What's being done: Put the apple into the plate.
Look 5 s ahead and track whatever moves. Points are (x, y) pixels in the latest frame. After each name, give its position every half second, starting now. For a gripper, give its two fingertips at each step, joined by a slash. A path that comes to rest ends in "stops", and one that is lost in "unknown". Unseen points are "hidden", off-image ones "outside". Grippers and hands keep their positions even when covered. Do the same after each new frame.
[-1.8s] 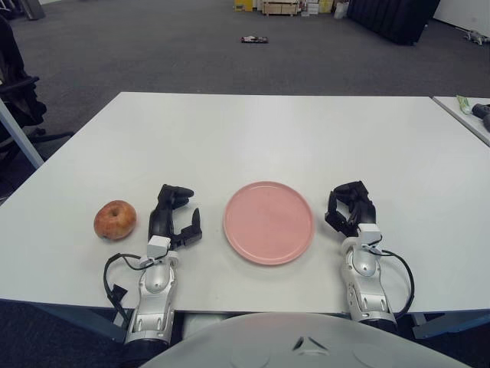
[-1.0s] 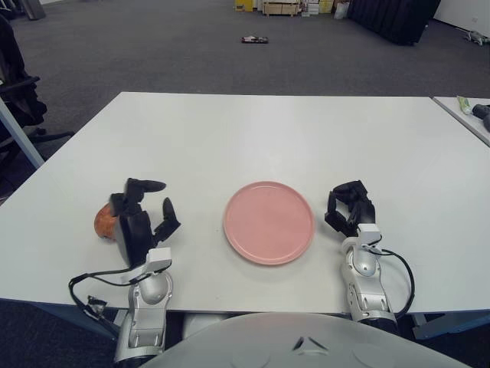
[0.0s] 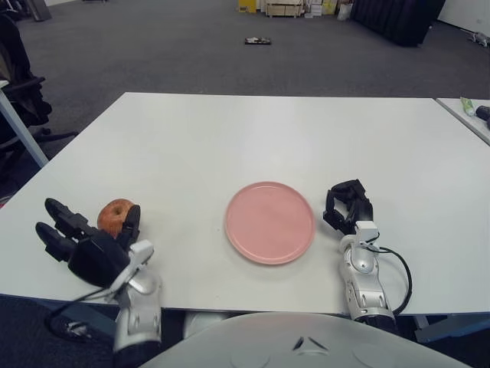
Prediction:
red apple: (118, 219) (109, 212) (106, 210) (106, 209) (108, 207) (111, 205) (113, 205) (116, 205) (119, 205) (122, 204) (126, 203)
left gripper: (136, 205)/(47, 199) (128, 198)/(36, 197) (132, 193)/(43, 188) (142, 193)/(58, 181) (150, 198)/(76, 183) (156, 203)/(93, 187) (149, 200)/(97, 186) (142, 196)/(101, 185) (137, 194)/(107, 184) (142, 196)/(119, 183) (147, 198)/(131, 182)
right gripper: (329, 190)/(332, 189) (329, 190)/(332, 188) (330, 189)/(333, 188) (331, 189)/(334, 188) (332, 189)/(335, 188) (333, 189)/(336, 189) (335, 189)/(338, 189) (337, 189)/(340, 189) (339, 189)/(342, 189) (342, 189)/(345, 188) (344, 188)/(347, 187)

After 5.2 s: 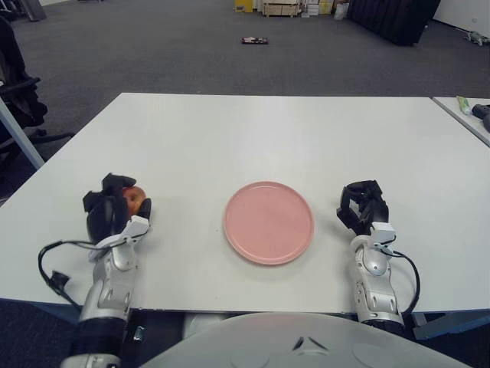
red apple: (128, 202) (126, 194) (126, 191) (125, 192) (126, 193) (127, 193) (132, 193) (147, 197) (152, 201) (149, 199) (145, 198)
left gripper: (149, 199)/(136, 181) (146, 195)/(144, 179) (147, 196)/(150, 182) (145, 196)/(149, 182) (145, 195)/(148, 182) (144, 195)/(146, 181) (147, 194)/(147, 181) (161, 194)/(161, 179) (176, 187)/(179, 171) (208, 182)/(214, 167) (214, 179)/(213, 158)

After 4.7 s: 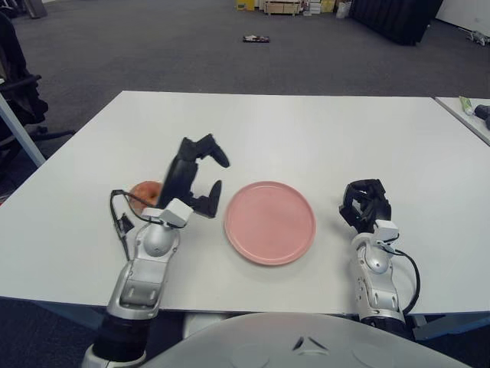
red apple: (148, 199) (144, 198) (140, 197) (138, 197) hidden (135, 198) (135, 198) (135, 197) (135, 196) (135, 194) (137, 193)
left gripper: (220, 180)/(228, 166) (210, 178)/(203, 152) (200, 176)/(177, 139) (192, 174)/(142, 133) (182, 180)/(102, 147) (171, 193)/(88, 166) (168, 196)/(89, 173) (164, 194)/(90, 175) (160, 192)/(92, 177) (160, 188)/(93, 173) (162, 186)/(98, 169)

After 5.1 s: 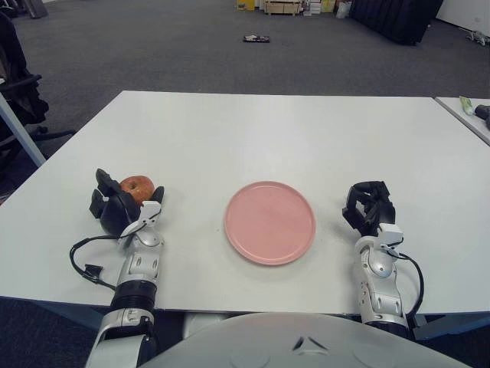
red apple: (137, 192) (141, 190) (145, 188) (145, 188) (145, 189) (150, 186) (163, 178) (175, 170) (194, 163) (234, 158) (260, 185)
left gripper: (162, 186)/(99, 169) (164, 188)/(125, 168) (166, 191)/(147, 167) (165, 193)/(152, 168) (164, 193)/(152, 169) (169, 191)/(159, 166) (182, 185)/(174, 159) (194, 180)/(190, 153) (213, 175)/(211, 146) (249, 173)/(254, 146) (269, 203)/(285, 183)

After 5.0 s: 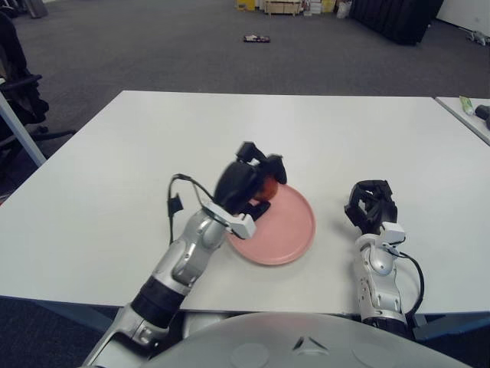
red apple: (260, 185) (263, 194) (266, 204) (267, 211) (266, 216) (259, 217) (253, 213) (258, 208) (266, 205) stops
left gripper: (269, 203)/(285, 183) (271, 214)/(287, 195) (273, 225)/(290, 206) (274, 231)/(293, 207) (273, 229)/(298, 192) (263, 214)/(284, 166) (232, 188)/(238, 138) (201, 174)/(205, 144) (183, 171)/(194, 164) (182, 176)/(195, 171) (182, 181)/(197, 179)

